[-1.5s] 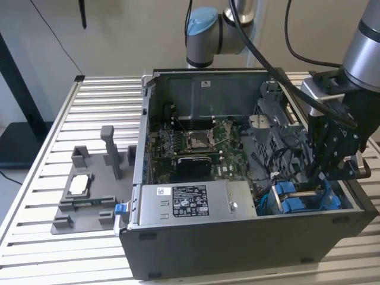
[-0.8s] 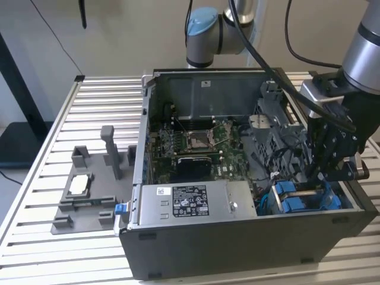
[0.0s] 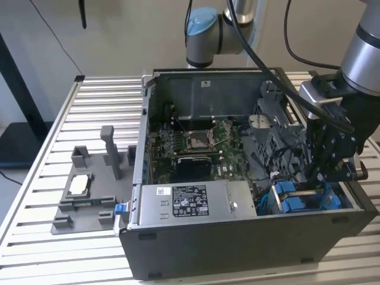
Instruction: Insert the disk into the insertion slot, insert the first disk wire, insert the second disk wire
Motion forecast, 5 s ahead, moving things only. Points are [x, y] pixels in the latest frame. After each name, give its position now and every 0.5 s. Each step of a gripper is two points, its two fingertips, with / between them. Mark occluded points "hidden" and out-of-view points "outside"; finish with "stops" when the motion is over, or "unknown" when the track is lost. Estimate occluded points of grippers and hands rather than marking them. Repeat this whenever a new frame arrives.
black robot gripper: [306, 178]/[311, 183] [307, 176]/[312, 183] [307, 174]/[313, 183] [310, 168]/[317, 178] [314, 162]/[321, 172] [316, 156]/[324, 167] [316, 155]/[323, 166] [314, 153]/[321, 164] [311, 150]/[318, 160] [307, 147]/[313, 157] [302, 144]/[309, 154]

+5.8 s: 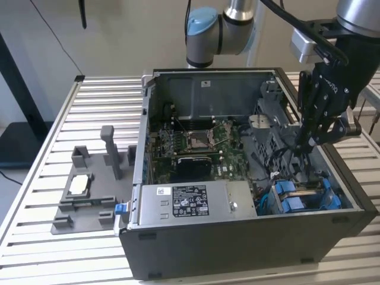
black robot gripper: [297, 143]/[304, 153] [296, 144]/[302, 154] [294, 146]/[299, 156] [293, 146]/[298, 156] [291, 146]/[297, 156] [290, 146]/[296, 156] [289, 146]/[295, 156] [289, 147]/[294, 155] stops

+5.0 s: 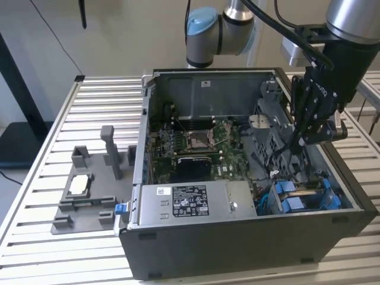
black robot gripper: [290, 149]/[293, 154] [290, 149]/[293, 154] [291, 151]/[294, 156] [293, 155]/[296, 160] [294, 160]/[298, 164] [294, 163]/[298, 168] [295, 166]/[298, 171] [295, 167]/[298, 172] [296, 169]/[300, 174] [297, 172]/[301, 176] [299, 174]/[302, 179]

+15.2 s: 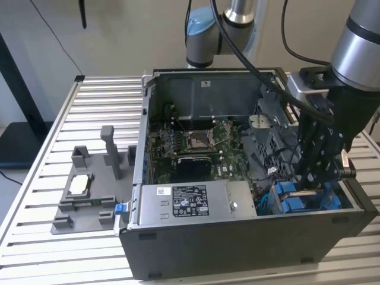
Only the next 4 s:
black robot gripper: [296, 174]/[303, 186] [299, 170]/[306, 181] [300, 167]/[307, 178] [301, 165]/[308, 176] [299, 163]/[306, 174] [297, 161]/[303, 172] [295, 159]/[301, 170] [294, 156]/[300, 167] [293, 153]/[298, 164]

